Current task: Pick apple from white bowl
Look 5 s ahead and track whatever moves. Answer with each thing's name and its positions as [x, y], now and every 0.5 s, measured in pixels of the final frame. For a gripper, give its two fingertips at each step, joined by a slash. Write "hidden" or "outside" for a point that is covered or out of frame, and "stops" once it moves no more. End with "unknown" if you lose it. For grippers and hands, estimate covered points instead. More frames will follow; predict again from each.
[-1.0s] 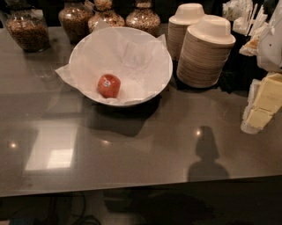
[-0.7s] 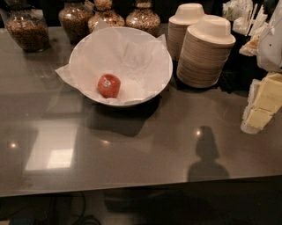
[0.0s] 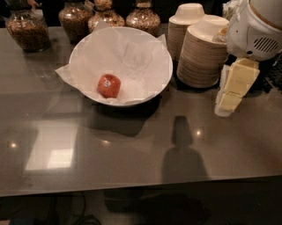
robot gripper: [222, 113]/[214, 40] [213, 107]/[206, 33] [200, 97]/[195, 25] [172, 85]/[170, 20] [155, 79]/[153, 20] [144, 77]/[144, 33] [142, 78]/[142, 34] [139, 82]/[138, 33] [121, 86]/[123, 45] [114, 85]/[117, 49] [111, 87]/[113, 54]

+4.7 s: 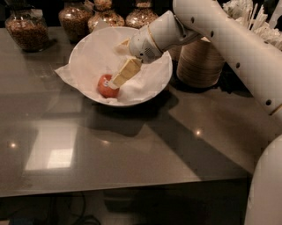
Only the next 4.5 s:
red apple: [109, 86] [109, 86] [109, 86] [109, 86] [109, 86] [109, 85] [109, 84] [109, 83] [111, 75] [117, 65]
stack of paper bowls: [204, 53] [204, 53] [204, 53] [204, 53] [204, 53] [204, 53] [204, 53] [204, 53] [207, 51] [210, 49]
robot gripper: [111, 85]/[115, 51] [110, 88]/[113, 56] [109, 92]/[111, 61] [108, 95]/[109, 67] [107, 98]/[107, 71] [106, 99]/[106, 76] [107, 98]/[107, 78] [107, 95]/[107, 77] [109, 88]/[110, 69] [114, 81]/[116, 60]

